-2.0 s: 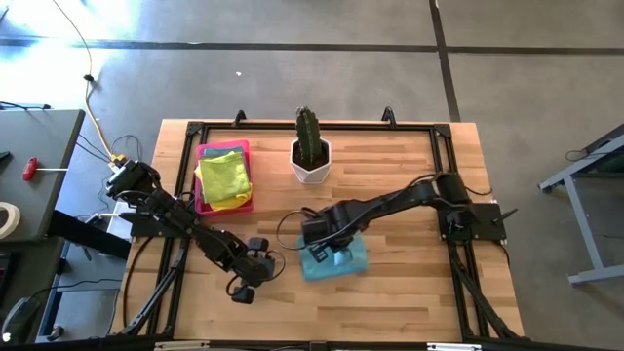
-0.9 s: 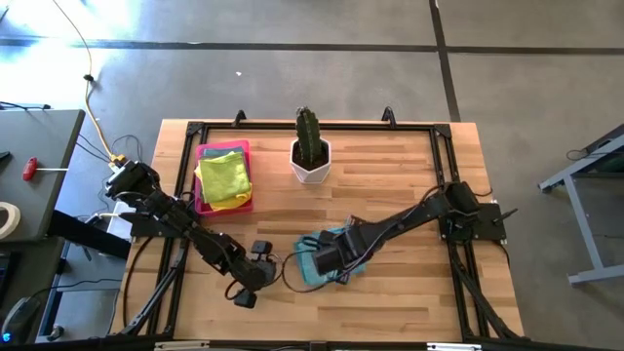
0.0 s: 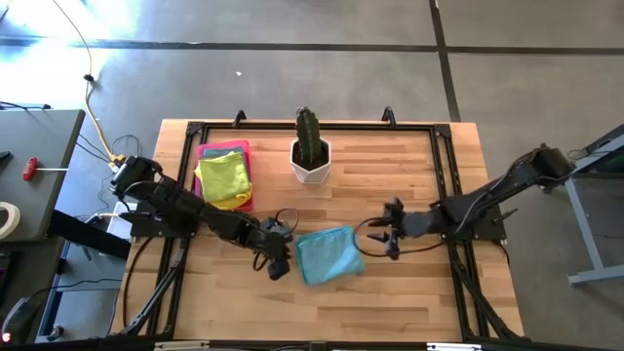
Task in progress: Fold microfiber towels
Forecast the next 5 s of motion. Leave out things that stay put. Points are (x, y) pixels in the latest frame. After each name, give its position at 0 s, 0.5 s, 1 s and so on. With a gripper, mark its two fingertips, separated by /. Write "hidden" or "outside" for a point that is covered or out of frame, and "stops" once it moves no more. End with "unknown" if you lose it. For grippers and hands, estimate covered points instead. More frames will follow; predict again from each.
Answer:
light blue microfiber towel: (330, 255) (330, 255) (330, 255) (330, 255) (331, 255) (334, 256) (330, 260) (299, 263) (247, 240) (229, 203) (226, 191)
robot's left gripper: (289, 253)/(290, 259) (299, 246)/(302, 254) (301, 236)/(306, 243) (290, 241)/(297, 245) (296, 247)/(308, 252) (306, 247)/(318, 252) (313, 246)/(315, 248) (292, 261)/(292, 261) (240, 222)/(240, 222) (227, 172)/(227, 172) (230, 169)/(229, 169)
robot's right gripper: (366, 236)/(368, 226) (376, 218)/(376, 209) stops

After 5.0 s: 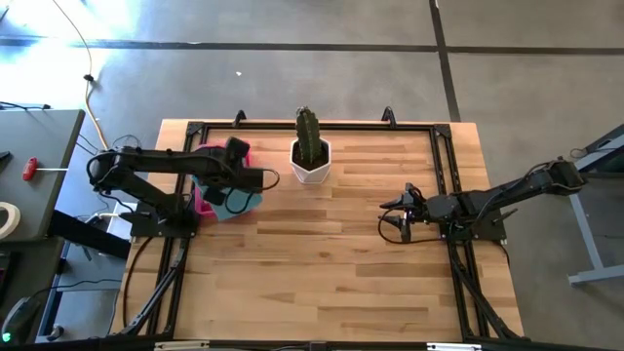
light blue microfiber towel: (226, 191) (225, 187) (222, 181) stops
robot's left gripper: (230, 169)/(229, 169) (221, 162)/(220, 165) (217, 161)/(215, 163) (213, 166)/(211, 168) (210, 167)/(207, 168) (223, 156)/(220, 157) (228, 149)/(225, 153) (237, 140)/(240, 150) (233, 155)/(239, 163) (246, 155)/(253, 163) (247, 162)/(253, 169)

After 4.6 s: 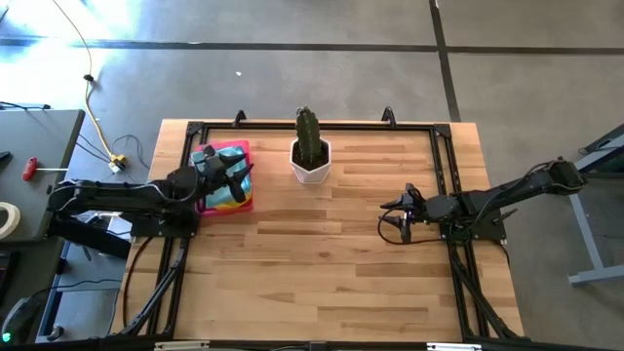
robot's left gripper: (247, 156)/(254, 164) (247, 164)/(253, 172) (248, 166)/(253, 174) (244, 163)/(250, 170) (232, 150)/(239, 157) (223, 142)/(230, 147) stops
robot's right gripper: (378, 217)/(380, 207) (378, 217)/(380, 207) (378, 217)/(380, 207) (378, 217)/(380, 207) (384, 212)/(385, 203) (389, 203)/(389, 195) (391, 176)/(396, 169) (402, 155)/(409, 151) (414, 142)/(419, 136) (412, 149)/(417, 142) (409, 153)/(414, 145)

